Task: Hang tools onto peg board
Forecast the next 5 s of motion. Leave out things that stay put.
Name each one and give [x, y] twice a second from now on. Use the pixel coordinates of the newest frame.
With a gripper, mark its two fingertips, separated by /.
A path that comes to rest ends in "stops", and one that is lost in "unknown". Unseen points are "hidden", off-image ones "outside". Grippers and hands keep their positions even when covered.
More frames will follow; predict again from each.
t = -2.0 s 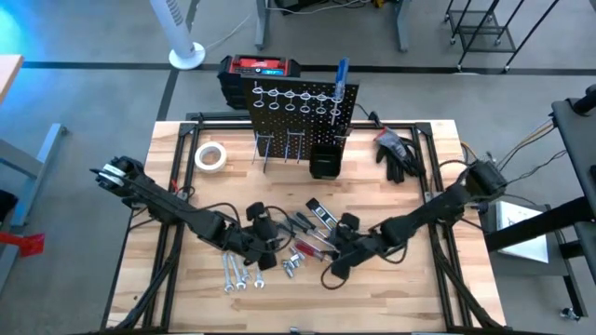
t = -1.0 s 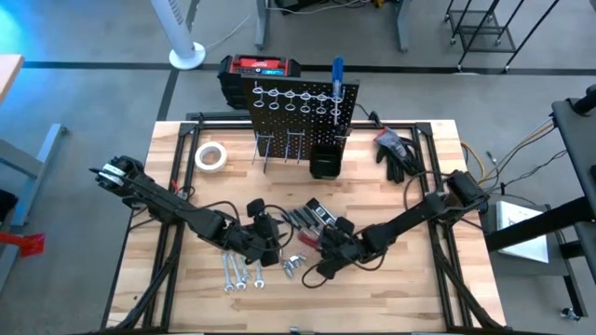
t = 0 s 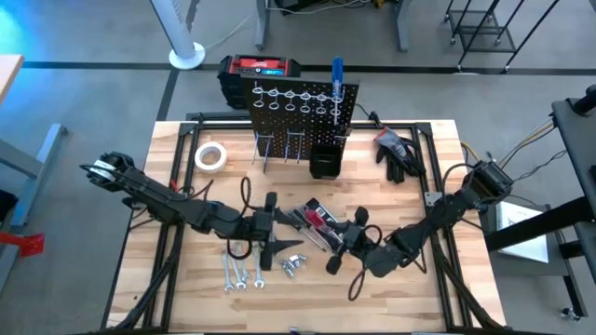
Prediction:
red-handled screwdriver: [322, 225] [320, 221] [317, 220] [314, 212] [312, 211] [311, 173] [298, 101] [297, 77] [300, 67] [303, 57] [303, 57]
robot's left gripper: [304, 225]/[304, 241] [303, 205]/[306, 227] [304, 202]/[307, 224] [311, 199]/[314, 216] [316, 200]/[317, 210] [315, 163]/[318, 173] [297, 75]/[299, 83] [302, 32]/[305, 39] stops
robot's right gripper: [318, 228]/[321, 222] [315, 221]/[319, 215] [311, 221]/[314, 214] [309, 214]/[312, 207] [308, 214]/[312, 208] [315, 218]/[327, 200] [317, 226]/[327, 211] [325, 219]/[334, 208] [332, 215]/[341, 206] stops

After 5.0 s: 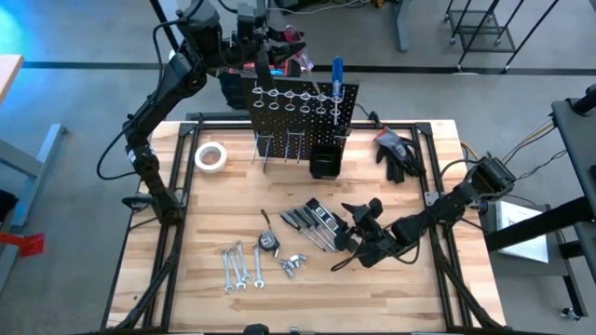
red-handled screwdriver: [303, 57] [315, 67] [308, 62] [308, 66] [308, 67] [317, 83] [322, 85] stops
robot's left gripper: [302, 35]/[304, 42] [318, 48]/[319, 54] [310, 41]/[311, 47] [310, 49]/[311, 55] [310, 50]/[311, 57] [310, 47]/[311, 57] [311, 49]/[312, 59] [309, 91]/[310, 102] [281, 147]/[283, 157] [278, 200]/[280, 209] [275, 204]/[278, 212]
robot's right gripper: [333, 213]/[341, 204] [332, 211]/[341, 203] [332, 210]/[341, 202] [332, 210]/[341, 203] [332, 210]/[340, 203] [331, 209]/[340, 202] [331, 208]/[340, 201] [332, 209]/[341, 201] [322, 223]/[328, 214] [315, 224]/[321, 215] [316, 223]/[320, 217]

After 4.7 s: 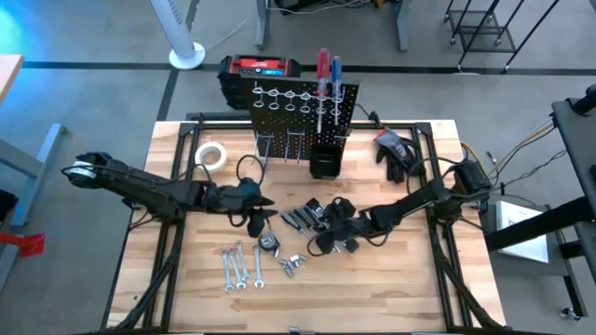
black and silver spirit level: [332, 223] [333, 224] [335, 225] [337, 224] [342, 217] [346, 210] [349, 206] stops
robot's left gripper: [274, 203]/[277, 211] [278, 205]/[281, 212] [285, 204]/[287, 213] [279, 205]/[282, 213] [283, 207]/[285, 215] [288, 200]/[288, 210] [294, 208]/[291, 220] [295, 205]/[293, 219] [294, 205]/[292, 219] [309, 204]/[308, 220] [312, 206]/[310, 221]
robot's right gripper: [313, 228]/[318, 220] [318, 222]/[321, 217] [321, 226]/[324, 221] [323, 227]/[326, 220] [317, 222]/[318, 219] [315, 213]/[317, 211] [306, 218]/[307, 215] [311, 223]/[312, 220] [308, 219]/[309, 216] [306, 215]/[307, 212] [308, 224]/[309, 220]

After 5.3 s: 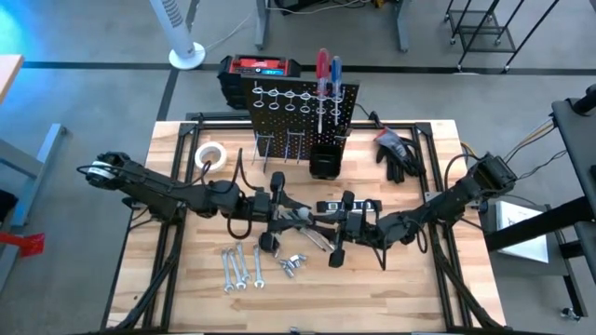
grey and black screwdriver: [307, 219] [302, 185] [287, 119] [287, 91] [290, 74] [293, 60] [293, 60] [292, 62] [295, 67] stops
robot's left gripper: [311, 209]/[310, 219] [304, 183]/[304, 193] [286, 103]/[288, 113] [288, 55]/[291, 65] [287, 42]/[290, 51] [289, 41]/[293, 50] [288, 39]/[292, 46] [285, 43]/[288, 50] [297, 51]/[300, 58] stops

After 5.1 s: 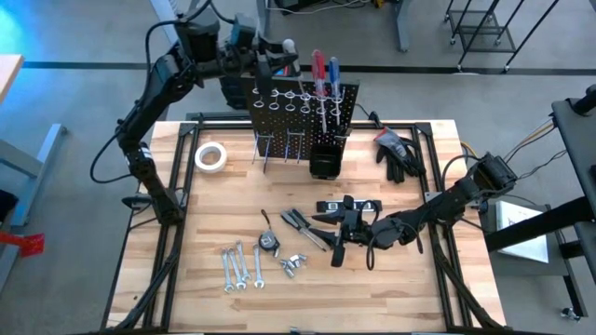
robot's left gripper: [294, 51]/[297, 57] [288, 55]/[290, 62] [288, 56]/[291, 62] [290, 54]/[292, 62] [289, 54]/[292, 61] [291, 55]/[294, 62] [293, 55]/[296, 63] [294, 55]/[296, 62] [294, 55]/[297, 64] [291, 55]/[294, 64] [275, 66]/[277, 76]
robot's right gripper: [309, 229]/[312, 218] [309, 226]/[312, 216] [310, 191]/[314, 185] [314, 122]/[314, 122] [307, 98]/[307, 98] [305, 93]/[311, 84] [300, 90]/[306, 82] [296, 82]/[299, 78] [300, 81]/[300, 81] [300, 78]/[300, 78] [301, 73]/[302, 73]

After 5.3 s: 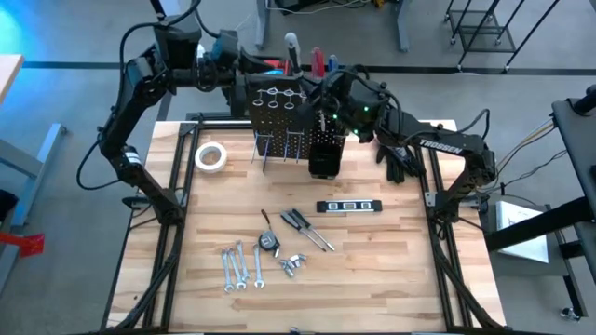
grey and black screwdriver: [296, 63] [300, 71] [303, 79] [305, 84] stops
robot's left gripper: [273, 70]/[275, 80] [273, 71]/[275, 81] [274, 76]/[276, 86] [278, 102]/[279, 111] [277, 113]/[279, 120] [269, 164]/[270, 171] [273, 192]/[274, 199] [276, 193]/[277, 201] [276, 194]/[277, 201] [275, 204]/[274, 211] [282, 212]/[280, 222]
robot's right gripper: [301, 78]/[301, 77] [302, 83]/[302, 83] [301, 91]/[303, 90] [319, 135]/[320, 133] [322, 130]/[322, 130] [312, 151]/[312, 151] [309, 206]/[309, 205] [301, 227]/[306, 219] [306, 225]/[311, 220] [307, 218]/[310, 214] [312, 225]/[314, 220]

